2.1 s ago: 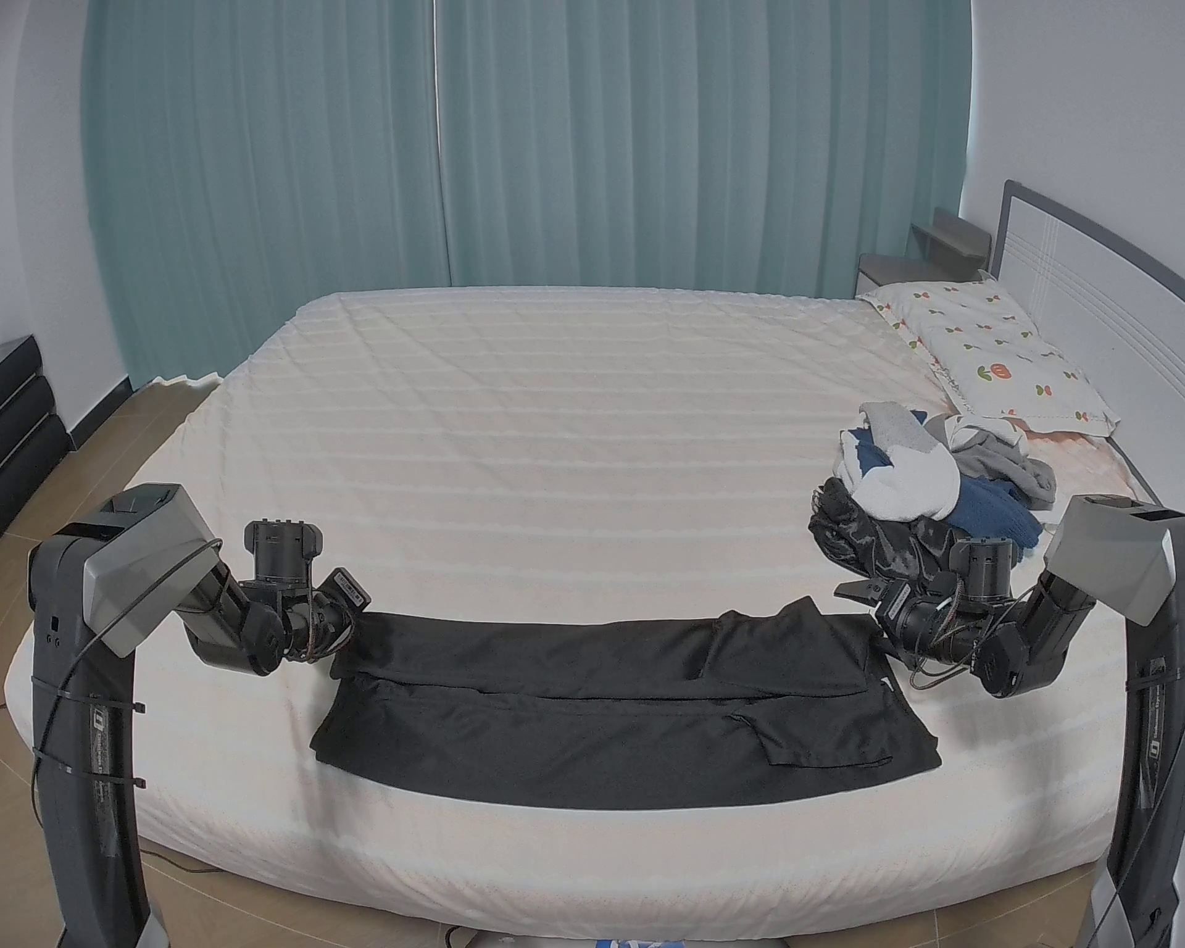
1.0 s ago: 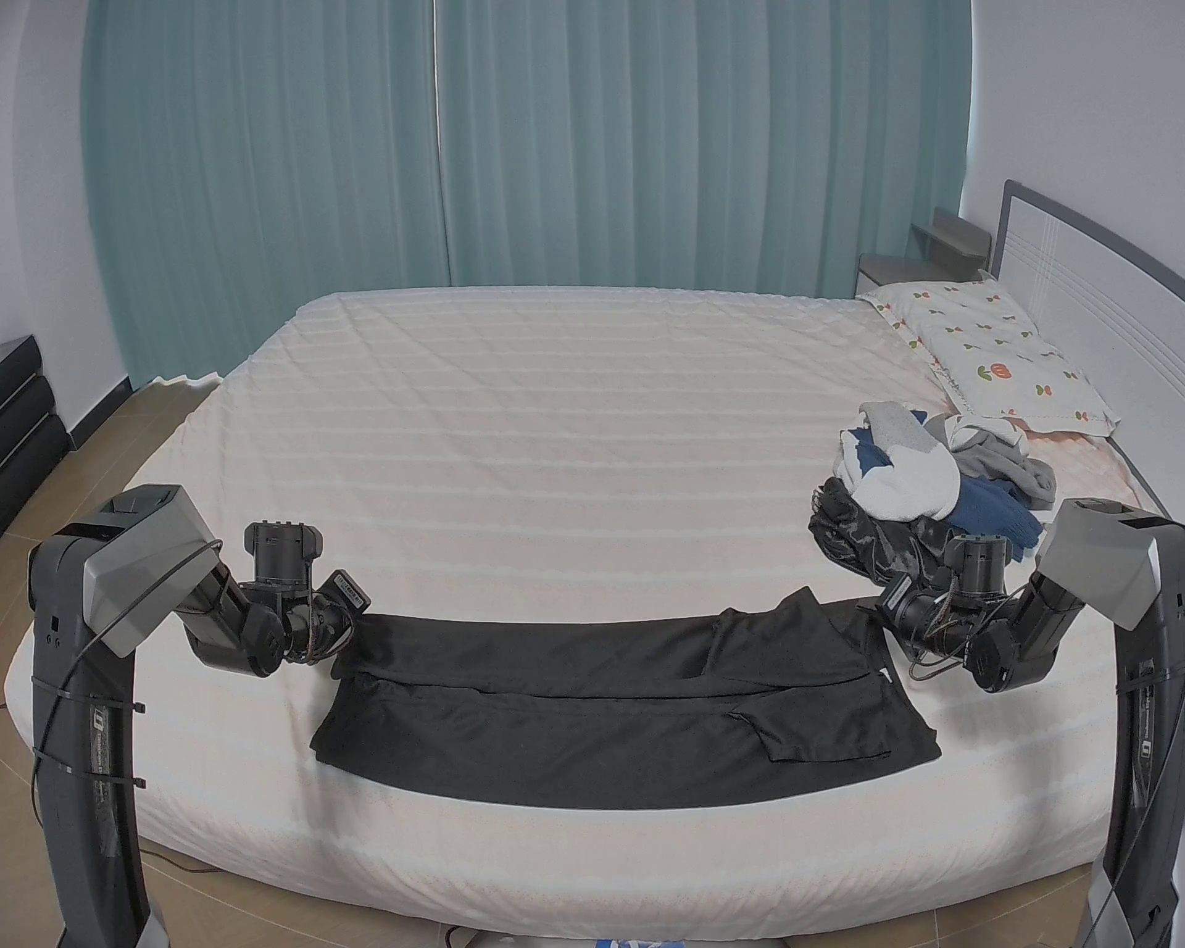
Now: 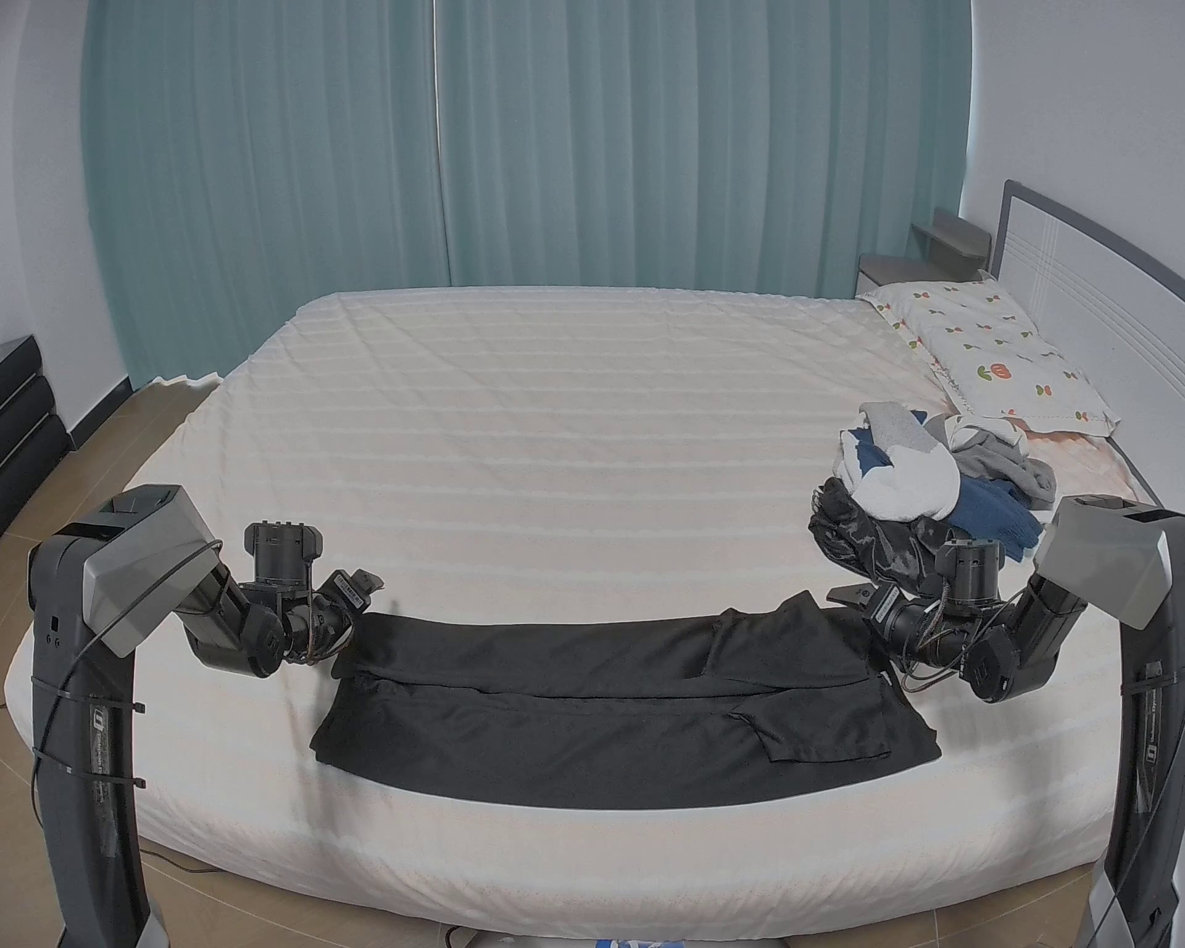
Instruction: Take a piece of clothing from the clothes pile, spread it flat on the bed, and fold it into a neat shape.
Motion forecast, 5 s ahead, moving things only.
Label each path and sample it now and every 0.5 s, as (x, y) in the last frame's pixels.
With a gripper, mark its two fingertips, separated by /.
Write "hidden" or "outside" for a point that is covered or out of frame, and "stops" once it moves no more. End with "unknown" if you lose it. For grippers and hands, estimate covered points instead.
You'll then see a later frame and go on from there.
robot's left gripper: (332, 635)/(379, 584) (332, 634)/(378, 583) (326, 627)/(371, 575) (344, 624)/(386, 569) (352, 631)/(401, 584) (368, 605)/(370, 603) (358, 603)/(360, 600) (357, 604)/(359, 601) (337, 631)/(381, 579) (336, 658)/(387, 612) (340, 681)/(399, 652)
robot's right gripper: (834, 588)/(868, 633) (864, 598)/(867, 601) (869, 598)/(870, 601) (865, 602)/(867, 605) (863, 604)/(865, 607) (864, 603)/(865, 606) (870, 592)/(871, 594) (872, 594)/(874, 597) (860, 565)/(893, 614) (867, 547)/(900, 598) (863, 555)/(897, 605)

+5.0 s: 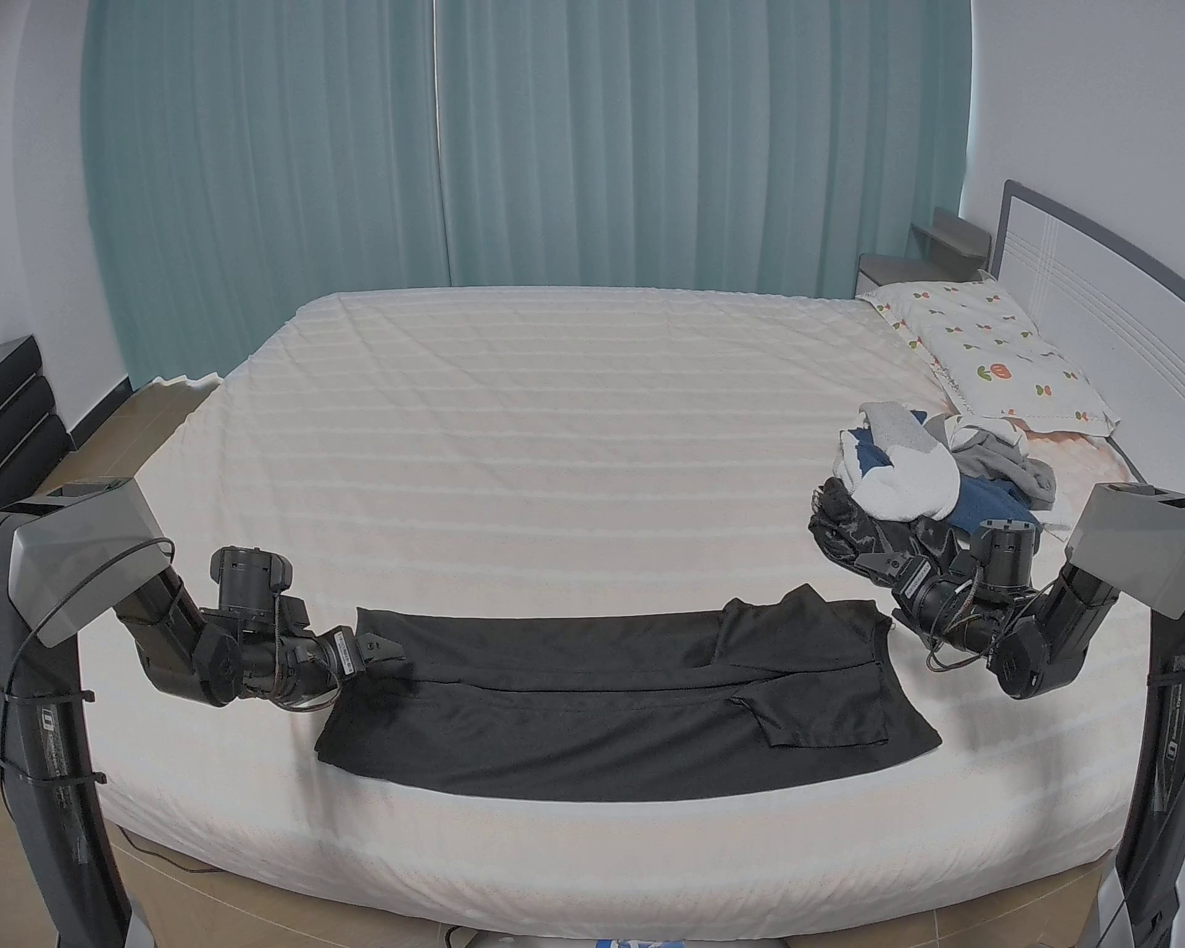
robot's left gripper: (340, 679)/(400, 651) (357, 671)/(361, 670) (344, 673)/(363, 665) (320, 657)/(376, 615) (350, 657)/(371, 643) (351, 635)/(354, 633) (352, 630)/(355, 628) (352, 630)/(355, 628) (352, 630)/(355, 628) (352, 624)/(355, 622) (348, 619)/(351, 616)
robot's right gripper: (862, 555)/(896, 605) (861, 556)/(896, 606) (860, 557)/(894, 607) (847, 559)/(883, 609) (833, 577)/(873, 627) (804, 603)/(854, 651) (804, 616)/(857, 663) (802, 623)/(857, 669) (797, 628)/(854, 673) (827, 637)/(838, 646) (834, 631)/(837, 634)

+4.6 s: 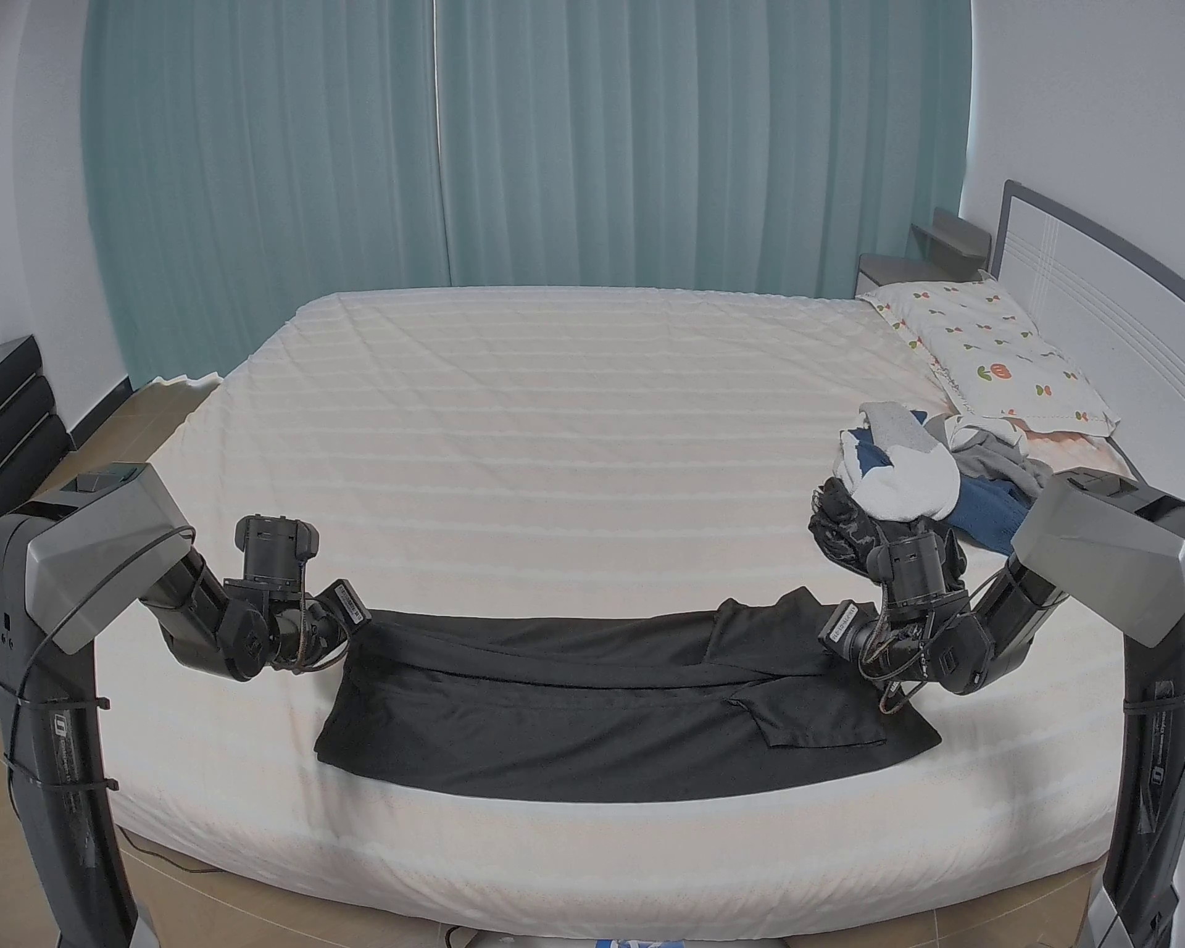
robot's left gripper: (352, 624)/(355, 621) (348, 618)/(351, 615) (335, 549)/(338, 546) (343, 593)/(347, 591) (347, 635)/(351, 634) (321, 650)/(382, 633) (306, 637)/(369, 601) (309, 623)/(366, 581) (338, 616)/(391, 570) (362, 597)/(365, 595) (334, 609)/(376, 568)
robot's right gripper: (830, 640)/(834, 644) (834, 626)/(837, 629) (843, 531)/(846, 535) (841, 595)/(843, 597) (834, 641)/(837, 643) (813, 609)/(871, 649) (808, 576)/(862, 618) (826, 631)/(830, 634) (821, 611)/(873, 651) (845, 605)/(894, 653) (854, 602)/(900, 653)

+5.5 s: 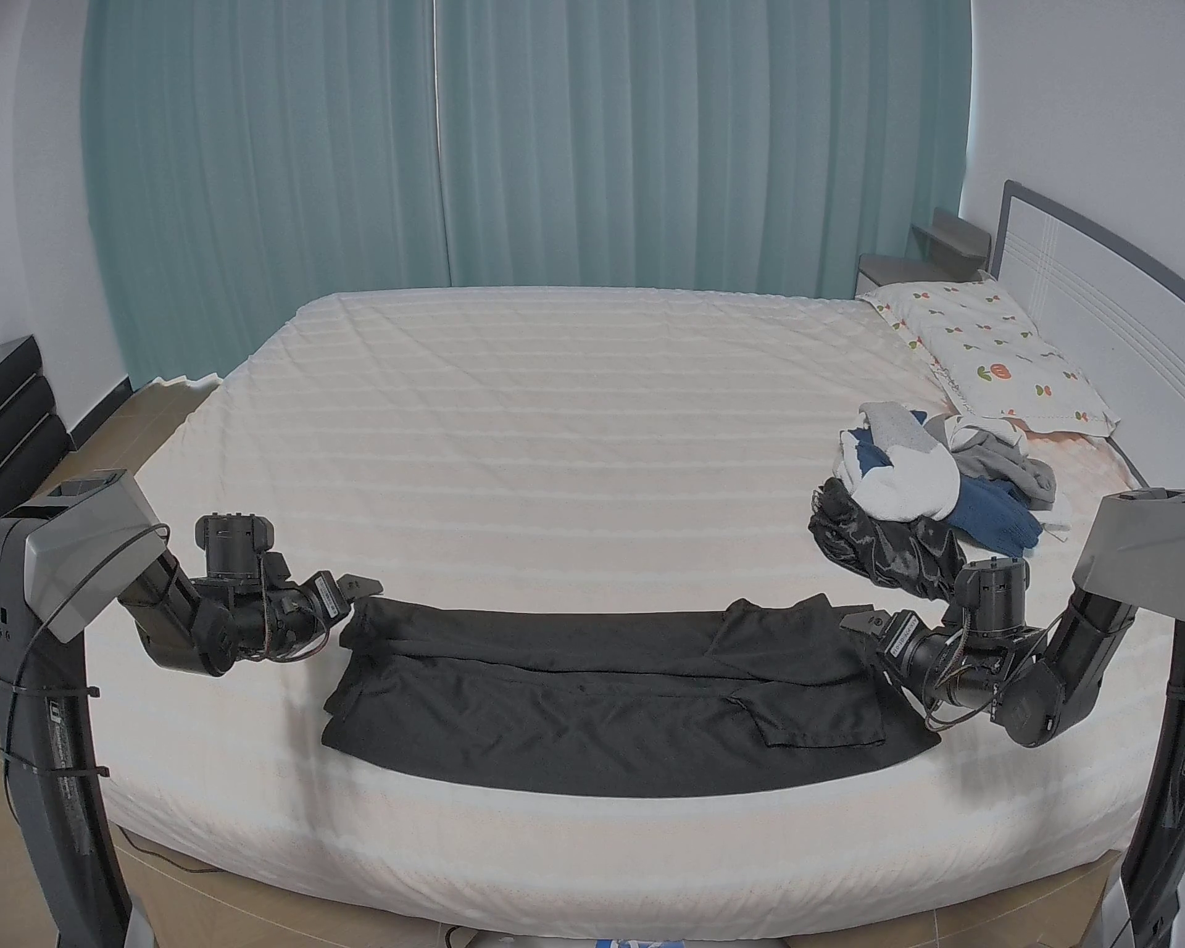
black garment: (631, 696) (631, 696) (631, 696) (631, 696) (627, 696) (617, 697) (615, 684) (615, 668) (619, 667) (629, 667) (611, 671)
robot's left gripper: (330, 624)/(382, 587) (347, 630)/(407, 615) (351, 640)/(416, 641) (355, 648)/(412, 649) (370, 645)/(375, 645) (343, 642)/(348, 641) (337, 637)/(343, 637) (338, 618)/(344, 617) (383, 602)/(389, 600) (442, 597)/(449, 595) (481, 602)/(488, 600)

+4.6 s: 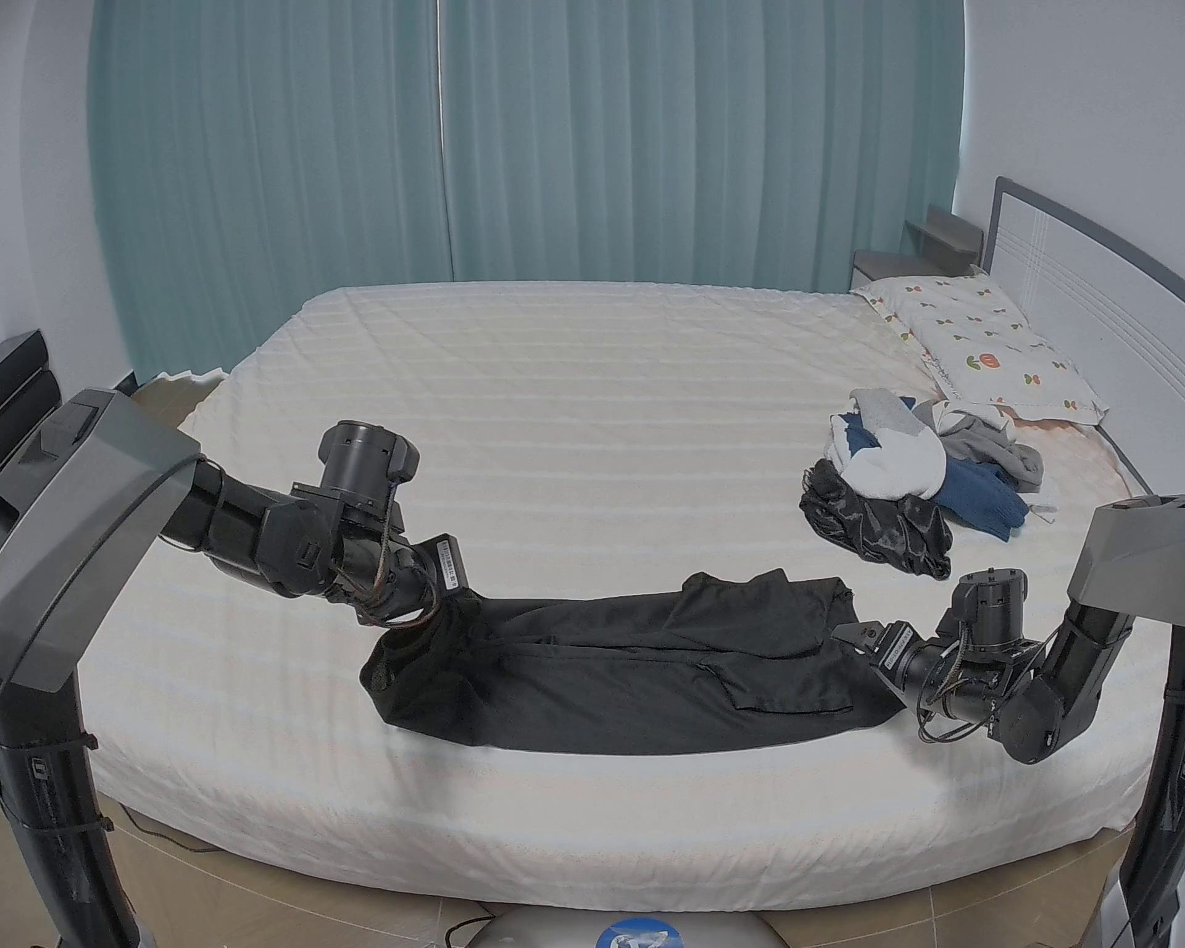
black garment: (631, 667) (606, 672) (566, 674) (526, 680) (513, 683) (514, 677) (518, 657) (540, 656) (613, 659) (672, 661) (674, 665)
robot's left gripper: (451, 594)/(458, 592) (489, 601)/(496, 599) (554, 593)/(562, 591) (588, 592)/(595, 590) (546, 608)/(630, 571) (478, 666)/(556, 620) (433, 671)/(486, 602) (394, 649)/(438, 578) (381, 647)/(422, 576) stops
robot's right gripper: (842, 625)/(888, 675) (842, 621)/(888, 671) (842, 621)/(888, 671) (840, 622)/(886, 672) (839, 625)/(885, 674) (837, 629)/(883, 678) (832, 633)/(879, 681) (805, 624)/(856, 669) (752, 645)/(813, 663) (729, 663)/(791, 668) (747, 666)/(806, 671)

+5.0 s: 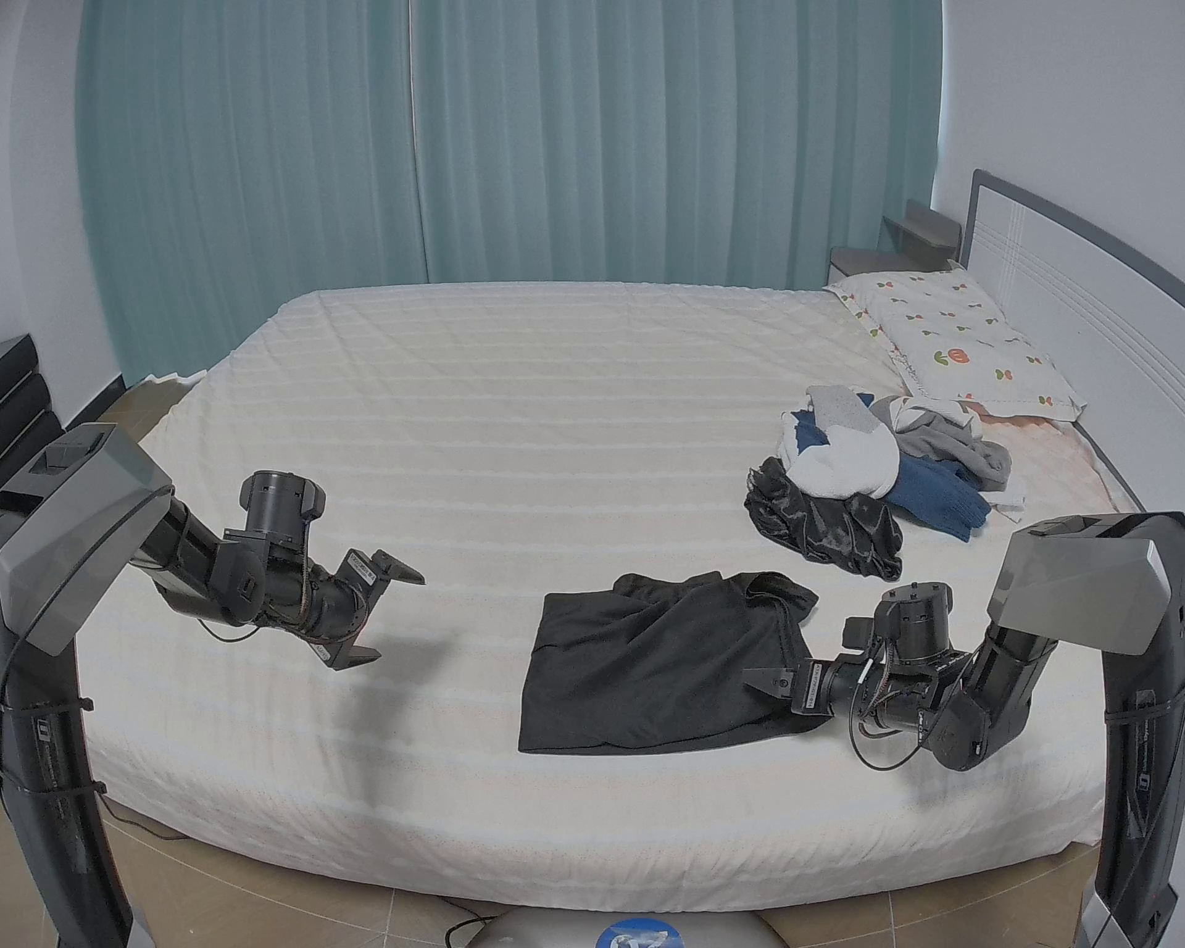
black garment: (674, 665) (674, 665) (677, 666) (681, 681) (687, 705) stops
robot's right gripper: (747, 666)/(806, 671) (802, 681)/(806, 681) (824, 701)/(827, 701) (806, 656)/(862, 667) (777, 595)/(834, 613) (798, 602)/(802, 603) (818, 606)/(822, 608) (804, 598)/(856, 625) (801, 680)/(851, 700) (816, 722)/(835, 726) (846, 740)/(849, 740)

